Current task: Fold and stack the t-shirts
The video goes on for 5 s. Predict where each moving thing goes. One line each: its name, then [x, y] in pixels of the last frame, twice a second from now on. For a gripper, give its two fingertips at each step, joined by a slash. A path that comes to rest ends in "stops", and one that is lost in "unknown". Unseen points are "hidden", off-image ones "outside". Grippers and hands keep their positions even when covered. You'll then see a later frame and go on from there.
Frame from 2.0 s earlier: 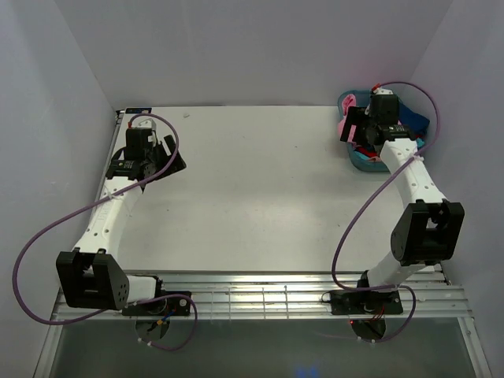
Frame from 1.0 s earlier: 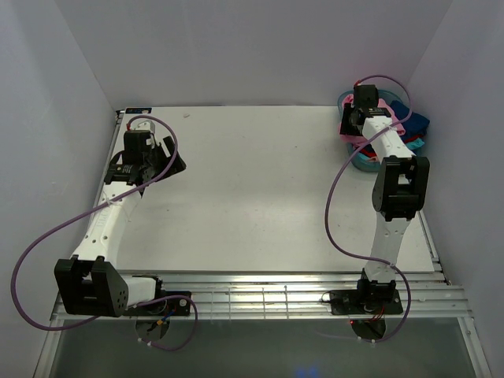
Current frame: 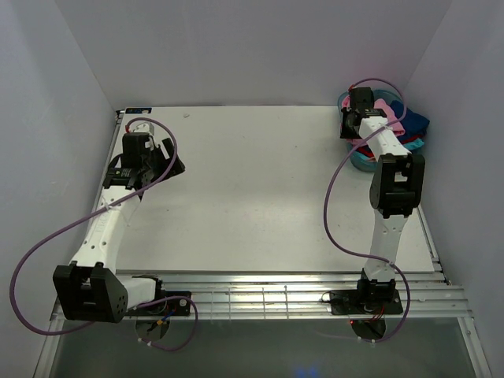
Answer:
pink t-shirt: [370, 122] [370, 121] [356, 127] [260, 111] [254, 181] [254, 183] [254, 183] [254, 183] [260, 165] [245, 167] [247, 205]
robot's left gripper: [160, 175]/[184, 166] [159, 176]/[182, 166] [159, 177]/[182, 168] [160, 178]/[182, 169] [168, 182]/[187, 173] [187, 206]/[202, 201] [184, 207]/[200, 201] [198, 200]/[198, 200] [172, 125]/[172, 125] [135, 116]/[135, 116] [175, 157]/[180, 155]
robot's right gripper: [345, 135]/[351, 136] [348, 131]/[349, 131] [321, 101]/[322, 100] [282, 62]/[283, 62] [304, 170]/[315, 169] [285, 183]/[299, 179] [292, 209]/[303, 206] [299, 205]/[299, 205] [320, 122]/[321, 122] [379, 99]/[381, 99] [327, 115]/[328, 115]

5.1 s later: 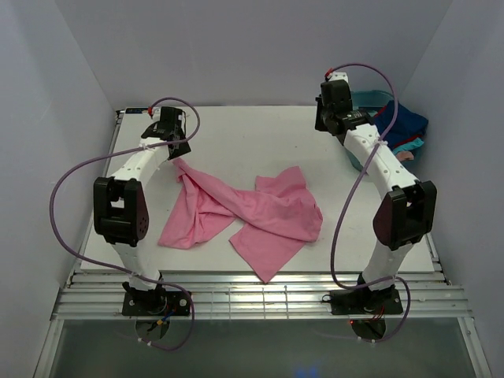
pink t-shirt: [248, 216] [248, 216] [248, 216] [248, 215] [247, 214] [247, 214] [247, 213] [236, 203] [231, 178] [260, 138] [275, 149]
robot's left gripper: [165, 158]/[182, 152] [163, 175]/[182, 169] [166, 184]/[183, 179] [171, 176]/[184, 172] [176, 174]/[185, 172] [181, 172]/[182, 171] [179, 171]/[180, 171] [170, 166]/[171, 166] [153, 122]/[154, 122] [124, 60]/[126, 59] [131, 66]/[133, 66]
robot's right gripper: [321, 120]/[326, 120] [270, 192]/[283, 187] [265, 237]/[277, 231] [263, 249]/[273, 243] [266, 263]/[277, 256] [266, 275]/[277, 267] [266, 269]/[270, 266] [274, 255]/[274, 255] [316, 142]/[317, 142] [374, 80]/[376, 80] [481, 46]/[483, 46]

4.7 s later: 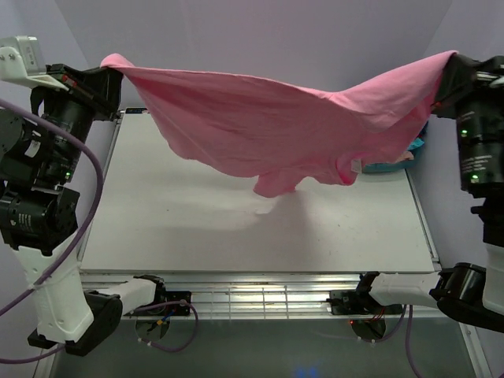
pink t-shirt: [280, 123] [272, 171] [261, 170] [256, 167] [260, 174] [263, 188] [271, 133] [264, 92] [255, 139] [252, 164] [251, 169]
robot's left gripper: [119, 62]/[120, 62] [159, 72]/[160, 72] [194, 105]/[195, 104] [193, 103]/[194, 102] [200, 121]/[201, 120] [196, 144]/[197, 144] [204, 80]/[205, 80] [164, 38]/[165, 38] [197, 186]/[198, 185] [195, 207]/[196, 207] [175, 197]/[189, 193]
robot's right gripper: [447, 53]/[448, 54] [427, 52]/[429, 52] [312, 91]/[313, 91] [319, 92]/[319, 92] [322, 112]/[323, 111] [307, 135]/[308, 134] [355, 53]/[356, 53] [385, 17]/[386, 17] [328, 147]/[329, 147] [306, 210]/[306, 210] [309, 246]/[329, 241]

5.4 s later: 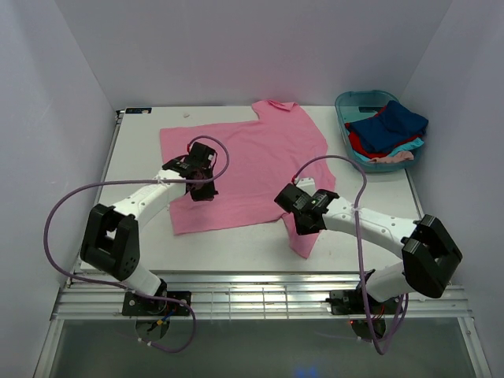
pink t-shirt: [250, 172] [250, 172] [247, 175] [243, 178] [243, 178] [243, 179] [246, 187] [249, 194] stops
robot's left gripper: [210, 198]/[210, 198] [209, 213]/[209, 213] [188, 216]/[188, 216] [194, 202]/[194, 202] [219, 191]/[219, 191] [230, 204]/[230, 204] [236, 210]/[236, 210] [233, 220]/[233, 220] [255, 187]/[255, 187] [268, 195]/[268, 195] [269, 198]/[269, 198]
robot's right gripper: [309, 227]/[310, 227] [309, 231]/[310, 231] [322, 233]/[322, 233] [320, 212]/[323, 211] [303, 185]/[303, 185] [297, 196]/[297, 196] [300, 207]/[301, 207] [307, 223]/[307, 223] [294, 140]/[308, 140] [297, 131]/[308, 130] [295, 129]/[303, 128]

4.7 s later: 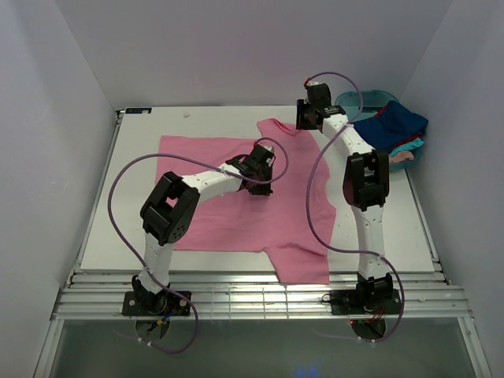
robot's left gripper: [269, 194]/[269, 194] [270, 199]/[270, 199] [270, 199]/[270, 199] [271, 200]/[271, 200] [271, 200]/[271, 200] [198, 158]/[207, 155] [173, 140]/[183, 138] [150, 142]/[162, 139] [151, 138]/[166, 134] [156, 139]/[170, 134] [159, 140]/[170, 137]
robot's right gripper: [298, 124]/[307, 124] [292, 130]/[299, 130] [294, 131]/[297, 131] [296, 121]/[298, 121] [294, 101]/[309, 103] [295, 115]/[309, 115] [297, 121]/[310, 121] [301, 133]/[314, 133] [303, 131]/[317, 131] [310, 130]/[324, 131] [305, 126]/[317, 128]

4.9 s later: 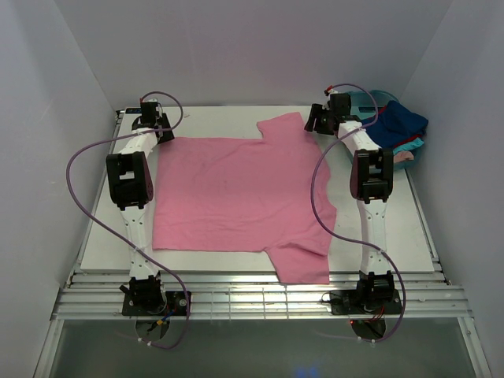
pink t-shirt: [250, 195] [250, 195] [250, 195] [250, 195] [250, 199] [250, 204] [250, 210] stops
robot's left gripper: [158, 140]/[171, 137] [160, 140]/[169, 137] [163, 139]/[167, 138] [165, 137]/[166, 137] [160, 145]/[161, 145] [156, 145]/[158, 145] [153, 157]/[154, 157] [142, 182]/[156, 176] [146, 160]/[147, 160] [160, 169]/[160, 169] [161, 173]/[161, 173]
robot's right gripper: [306, 127]/[319, 129] [299, 127]/[306, 128] [295, 129]/[296, 129] [303, 130]/[303, 130] [307, 136]/[308, 136] [312, 147]/[313, 147] [312, 164]/[313, 164] [316, 181]/[323, 181] [315, 171]/[326, 170] [313, 171]/[322, 170] [317, 174]/[320, 173]

